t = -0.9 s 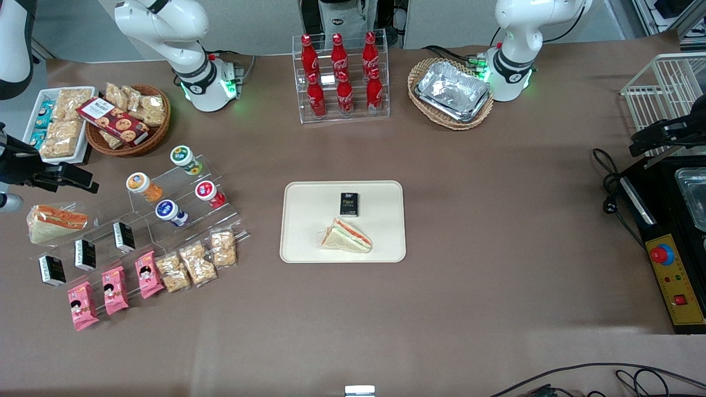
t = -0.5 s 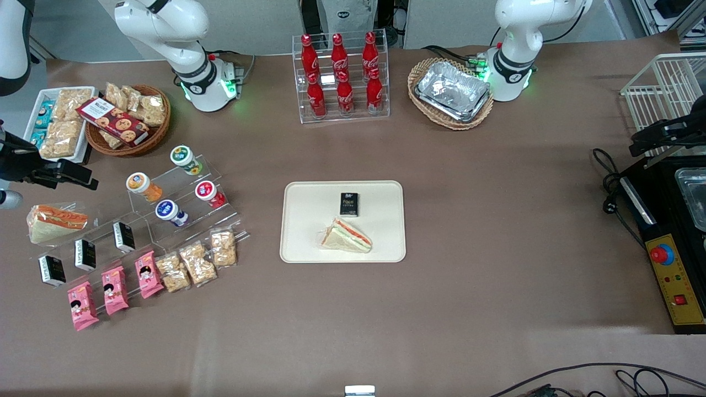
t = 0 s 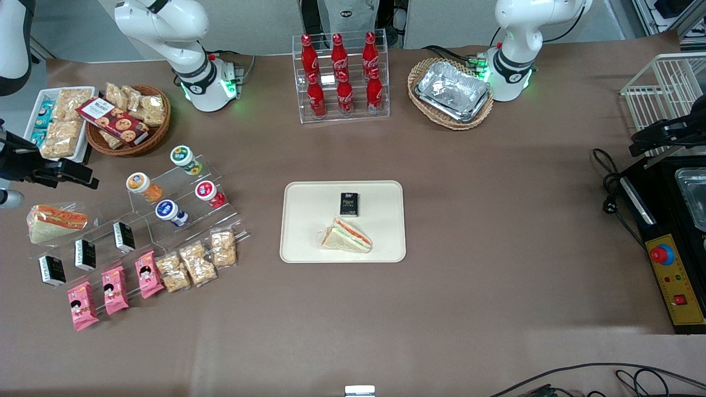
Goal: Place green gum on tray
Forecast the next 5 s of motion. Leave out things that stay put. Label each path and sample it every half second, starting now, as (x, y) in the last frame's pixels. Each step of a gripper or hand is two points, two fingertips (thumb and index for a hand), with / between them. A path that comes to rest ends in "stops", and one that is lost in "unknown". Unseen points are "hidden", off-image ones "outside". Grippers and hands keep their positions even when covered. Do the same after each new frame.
gripper: (60, 185)/(97, 185) (63, 177)/(101, 177) (75, 156)/(114, 153) (124, 108)/(161, 106) (134, 103)/(170, 102) (148, 127)/(181, 126) (160, 147)/(190, 147) (165, 160)/(194, 160) (167, 162)/(196, 162) (174, 161)/(196, 161) (176, 161)/(194, 161)

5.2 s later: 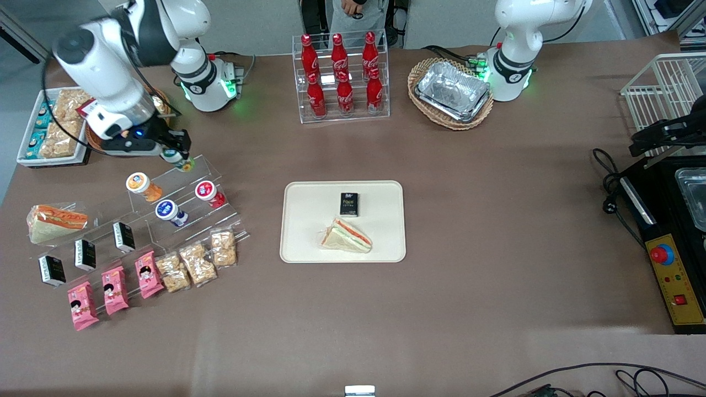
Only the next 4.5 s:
green gum bottle with white lid: (178, 159) (160, 141) (231, 153) (282, 178) (296, 193) (304, 201) stops
human hand: (356, 7)/(354, 14) (356, 7)/(354, 14) outside outside outside (357, 12)/(354, 21) (368, 16)/(365, 24) (365, 13)/(362, 20) stops
gripper: (167, 157)/(186, 157) (147, 139)/(169, 138) (221, 142)/(244, 143) (277, 178)/(297, 179) (293, 200)/(310, 203) (297, 202)/(313, 205) (293, 201)/(318, 206) (277, 203)/(306, 209) (225, 186)/(260, 192) (112, 192)/(151, 190)

